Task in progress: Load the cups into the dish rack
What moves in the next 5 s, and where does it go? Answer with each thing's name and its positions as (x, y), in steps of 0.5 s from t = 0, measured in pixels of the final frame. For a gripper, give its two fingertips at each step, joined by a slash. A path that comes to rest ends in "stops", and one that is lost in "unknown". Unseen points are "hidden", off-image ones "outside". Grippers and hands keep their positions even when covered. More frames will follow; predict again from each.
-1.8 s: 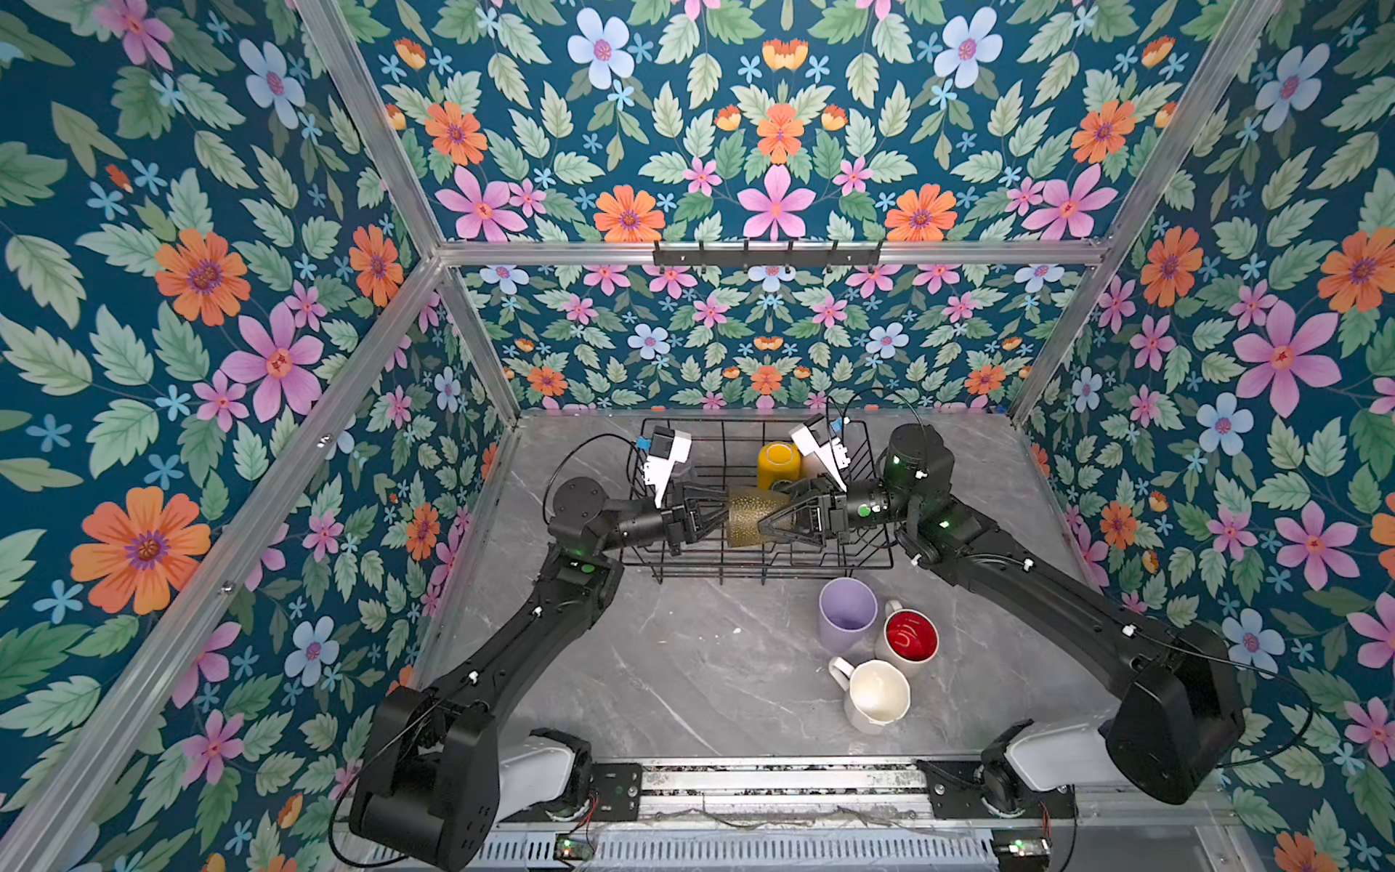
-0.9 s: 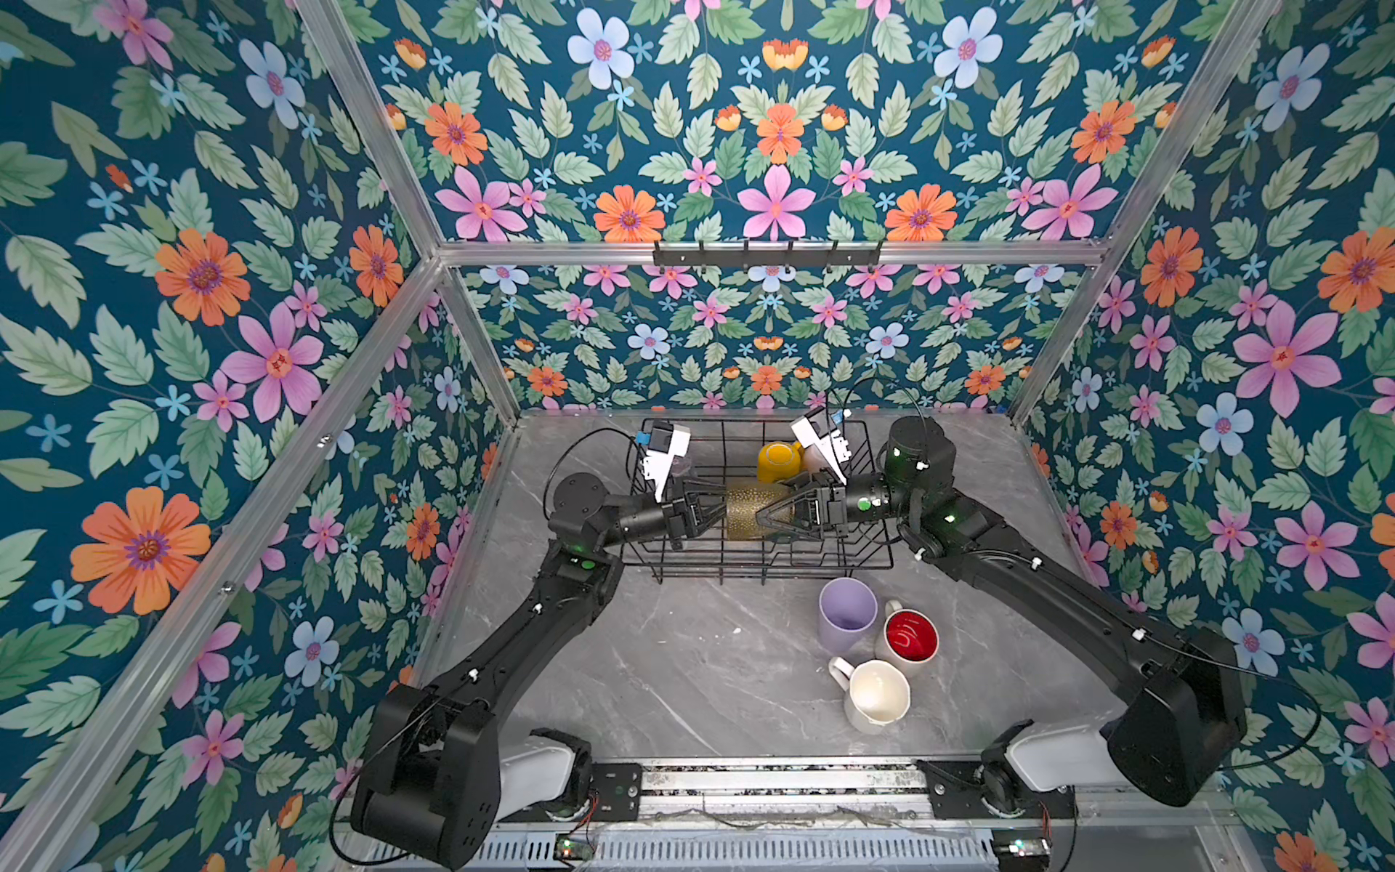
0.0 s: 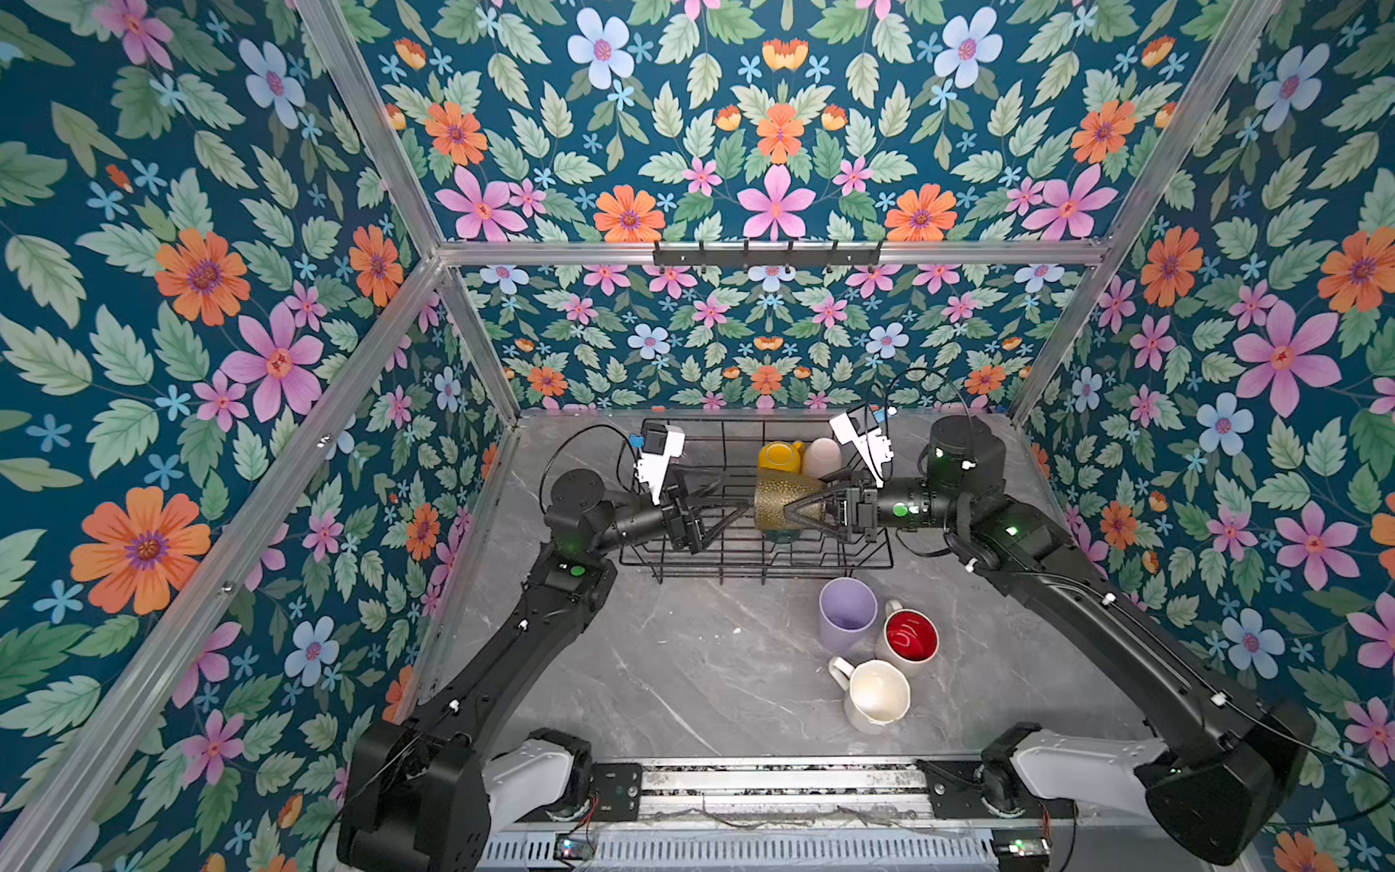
amber textured cup: (785, 501) (839, 495) (850, 488) (850, 484) (842, 482) (835, 487) (830, 493) (834, 493) (844, 490) (846, 494) (836, 503)
robot's left gripper: (728, 475)/(745, 502) (633, 456)/(686, 459) (594, 487)/(653, 484) (589, 501)/(648, 498) stops
robot's right gripper: (787, 507)/(793, 494) (836, 500)/(862, 496) (856, 497)/(890, 492) (844, 490)/(878, 484) (836, 487)/(867, 480) (825, 492)/(856, 486) (820, 500)/(850, 494) (822, 498)/(852, 492) (834, 498)/(864, 491) (838, 497)/(869, 489) (827, 511)/(857, 502)

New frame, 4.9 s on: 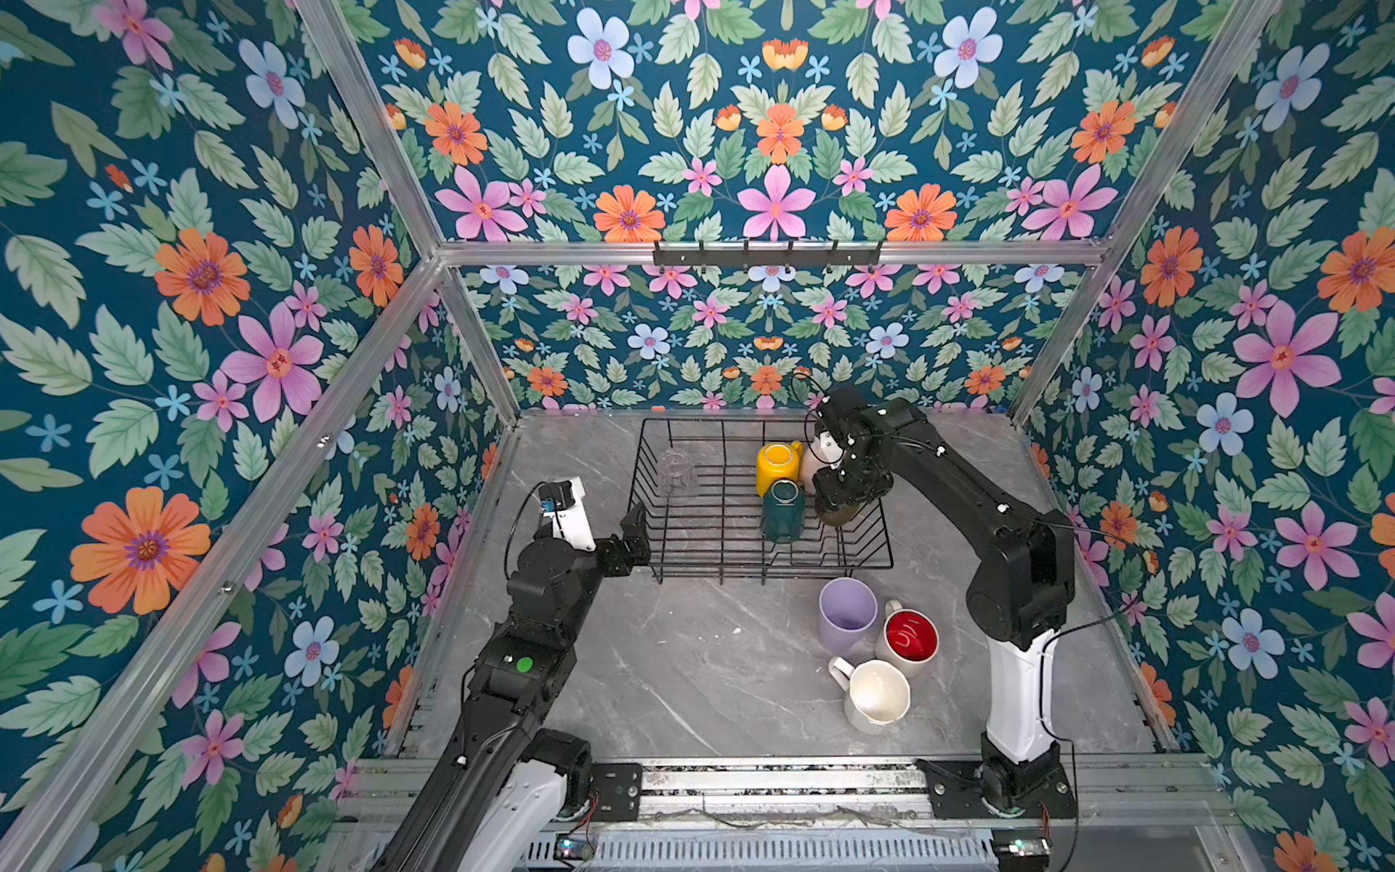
lavender plastic cup: (846, 615) (846, 615) (846, 615) (846, 615) (846, 615) (846, 615) (846, 615) (832, 613) (813, 603) (785, 570) (771, 538)
robot's left gripper: (585, 510)/(644, 506) (584, 509)/(643, 505) (583, 510)/(642, 505) (582, 508)/(642, 504) (582, 507)/(641, 503) (573, 503)/(634, 496) (571, 502)/(632, 495) (571, 503)/(632, 496) (566, 511)/(626, 500) (580, 501)/(638, 495) (670, 491)/(709, 526)
robot's right gripper: (827, 508)/(858, 498) (820, 518)/(850, 509) (817, 521)/(850, 511) (818, 518)/(854, 508) (836, 518)/(873, 510) (852, 581)/(884, 573) (857, 607)/(881, 602) (848, 601)/(858, 599) (836, 594)/(838, 593) (802, 570)/(804, 570) (803, 519)/(805, 520)

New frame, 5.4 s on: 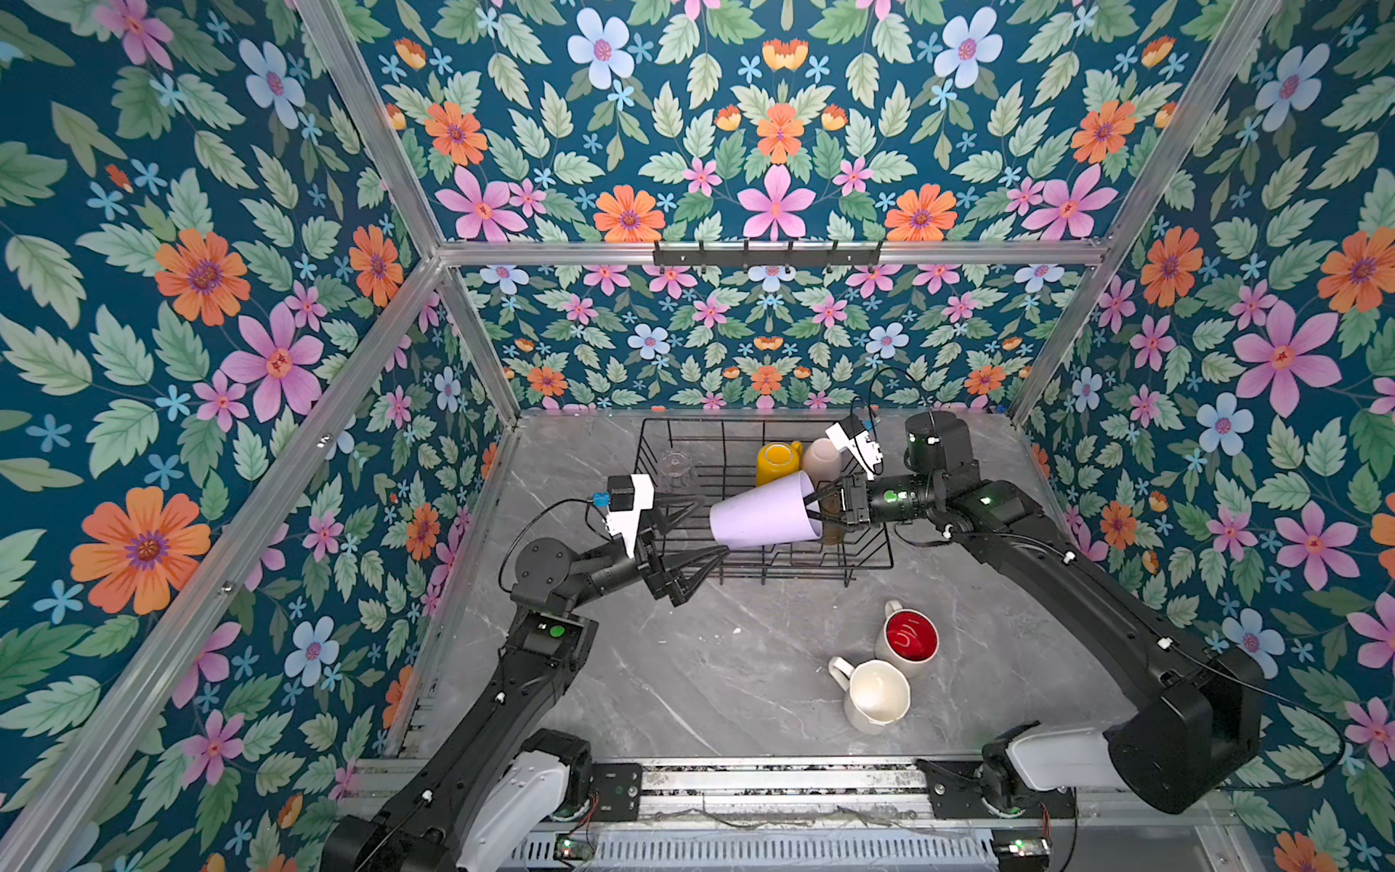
lavender plastic cup: (767, 514) (761, 523) (739, 525) (730, 523) (728, 527) (726, 513) (719, 467) (707, 440) (708, 429) (718, 442) (720, 452)
robot's left gripper: (705, 499)/(727, 547) (712, 498)/(728, 550) (717, 503)/(728, 554) (720, 507)/(727, 558) (720, 512)/(725, 549) (719, 509)/(724, 547) (696, 457)/(721, 481) (673, 429)/(706, 438) (689, 431)/(724, 436) (701, 446)/(735, 453) (704, 460)/(737, 467)
robot's right gripper: (796, 507)/(797, 508) (789, 512)/(789, 512) (765, 513)/(766, 513) (755, 511)/(755, 511) (750, 513)/(750, 513) (765, 498)/(767, 498) (817, 478)/(851, 481) (838, 475)/(882, 478) (842, 488)/(889, 487) (842, 501)/(888, 498) (841, 506)/(886, 502)

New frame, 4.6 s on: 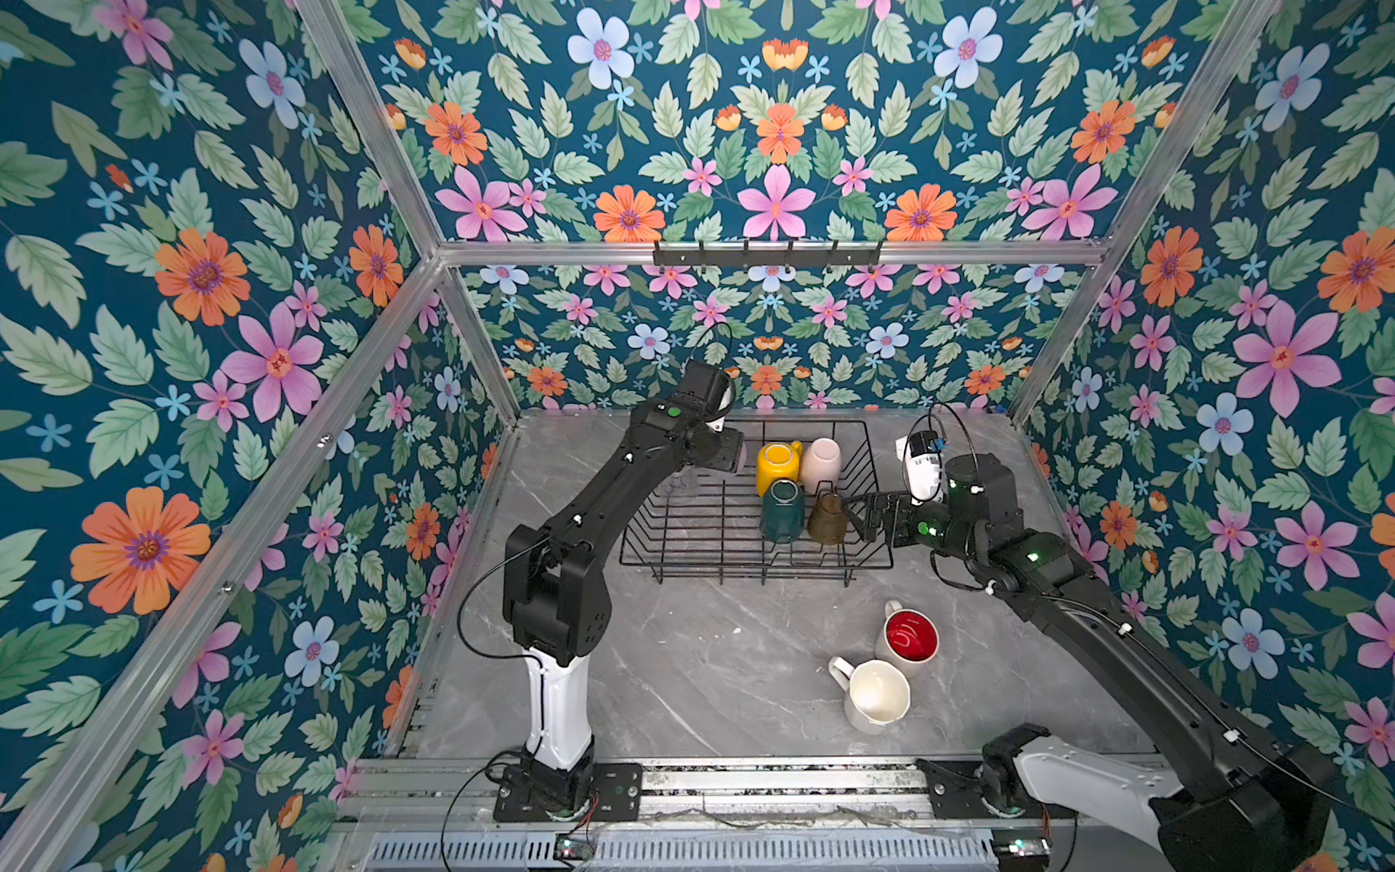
robot's left gripper: (702, 450)/(736, 456) (706, 462)/(739, 469) (708, 469)/(739, 476) (700, 471)/(744, 482) (697, 461)/(745, 471) (669, 434)/(723, 441) (633, 436)/(694, 440) (611, 448)/(674, 450) (603, 447)/(667, 449) stops
robot's right gripper: (842, 503)/(888, 500) (841, 506)/(886, 502) (839, 508)/(883, 504) (839, 508)/(883, 504) (840, 508)/(885, 505) (858, 527)/(906, 528) (884, 570)/(925, 577) (918, 606)/(949, 616) (923, 637)/(946, 645) (919, 629)/(930, 633) (927, 623)/(931, 624)

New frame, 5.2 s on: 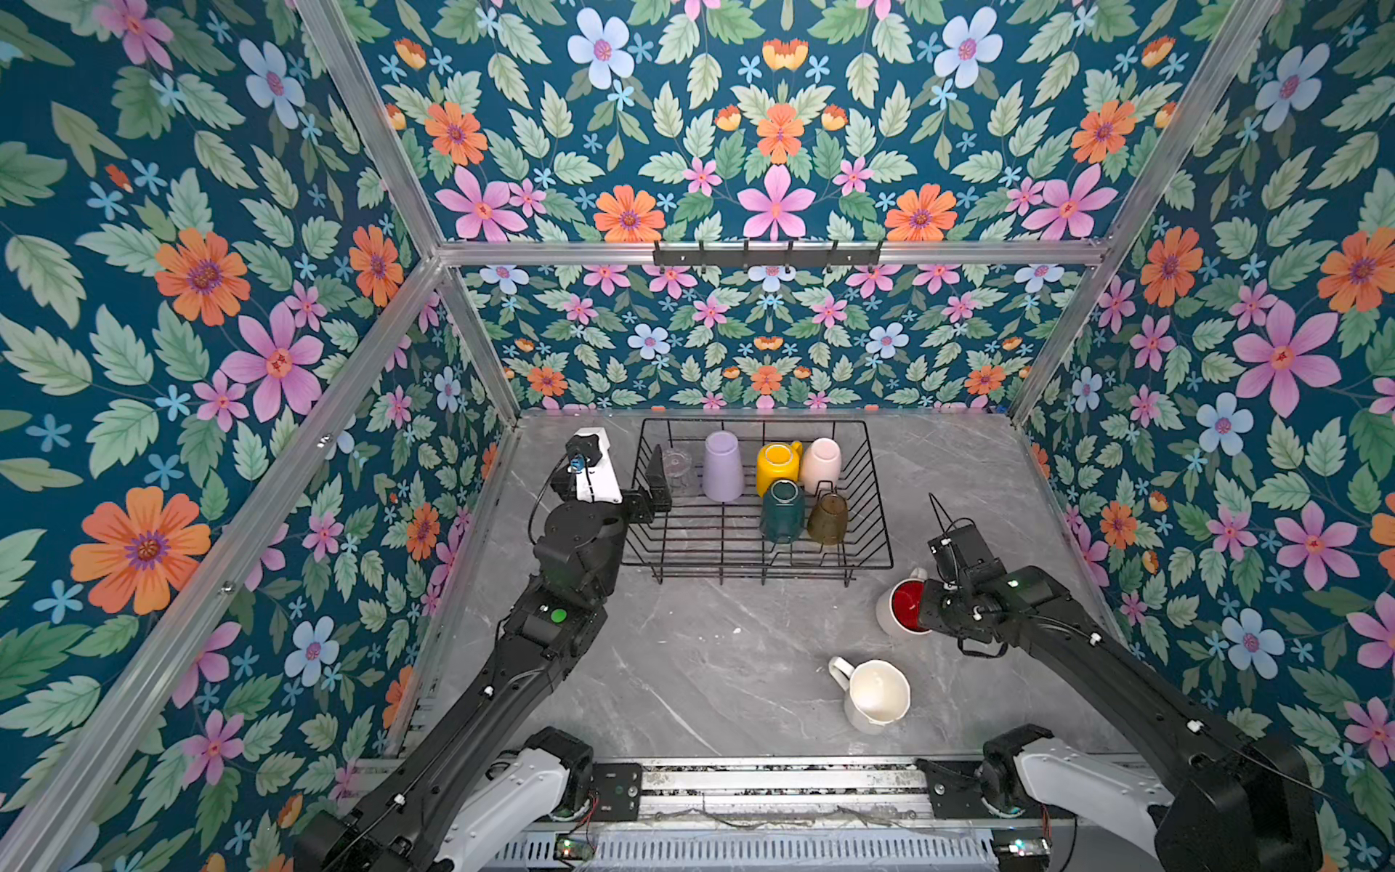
white mug with red interior: (909, 606) (948, 558) (922, 504) (845, 484) (782, 480) (749, 487) (727, 496) (714, 500) (702, 503) (698, 488) (695, 469)
robot's left gripper: (594, 450)/(659, 449) (597, 455)/(660, 452) (618, 458)/(669, 456) (699, 463)/(721, 488) (712, 470)/(723, 508) (714, 473)/(722, 513) (715, 477)/(722, 520) (717, 481)/(720, 525) (717, 485)/(719, 523) stops
robot's right gripper: (932, 616)/(935, 618) (971, 569)/(975, 571) (944, 512)/(948, 514) (855, 482)/(857, 482) (798, 476)/(800, 476) (766, 481)/(767, 480) (744, 490)/(745, 489) (724, 494)/(725, 492) (715, 495)/(715, 493) (716, 492)/(717, 491) (735, 476)/(743, 470)

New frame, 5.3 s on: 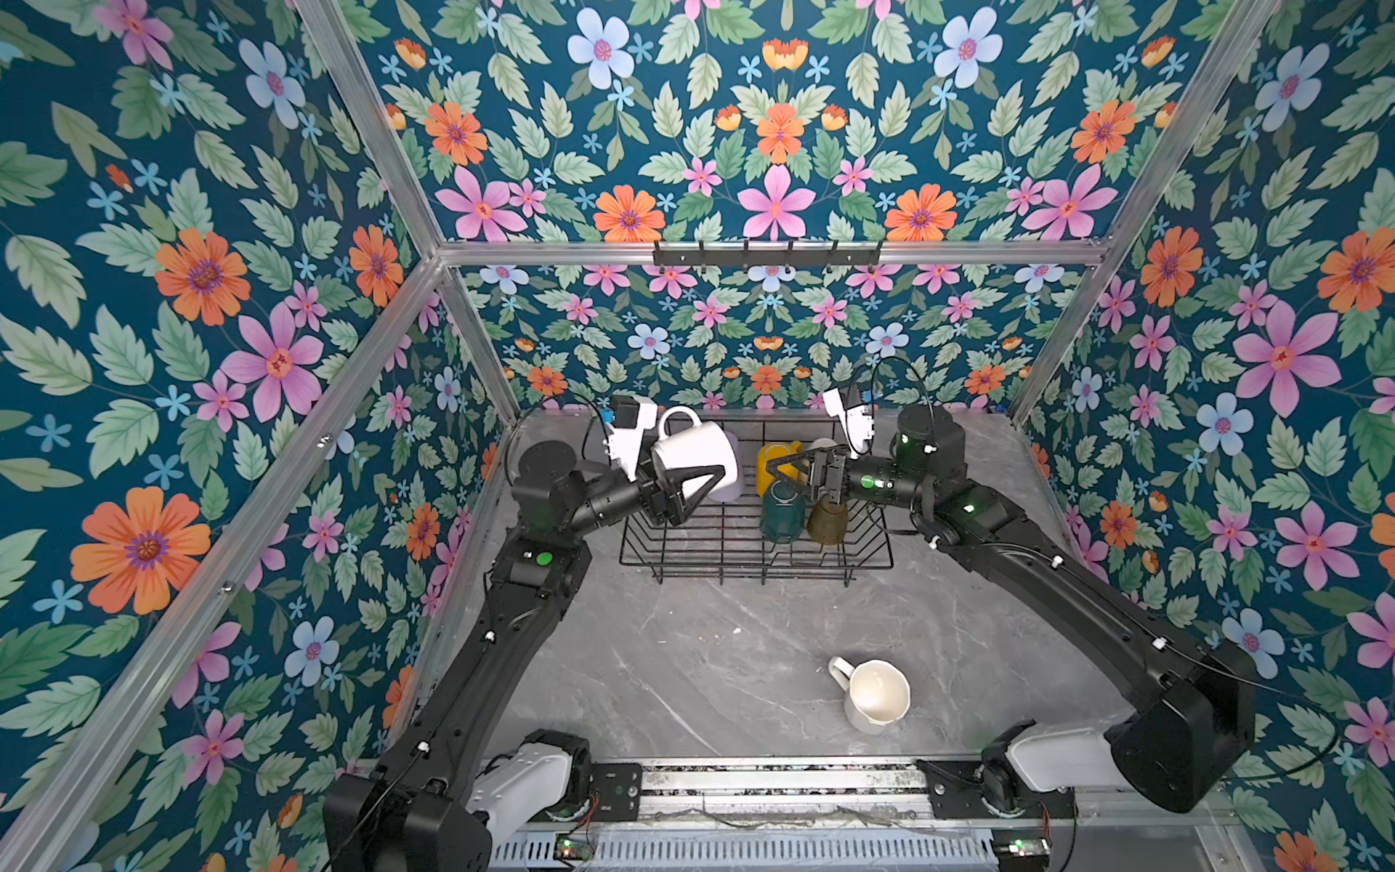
white mug with red interior: (693, 458) (674, 464) (667, 472) (669, 488) (671, 506) (675, 518) stops
robot's left gripper: (695, 443)/(722, 468) (655, 454)/(699, 462) (655, 474)/(701, 480) (657, 490)/(701, 497) (657, 512)/(699, 519) (659, 521)/(701, 529) (658, 521)/(700, 528) (655, 513)/(704, 521) (649, 480)/(701, 486) (634, 459)/(689, 458) (630, 451)/(686, 450)
robot's right gripper: (768, 465)/(791, 460) (822, 463)/(863, 466) (840, 472)/(884, 476) (847, 483)/(891, 486) (848, 486)/(893, 488) (851, 489)/(896, 491) (850, 489)/(895, 491) (850, 488)/(895, 490) (861, 524)/(906, 526) (875, 613)/(911, 611) (888, 672)/(919, 670)

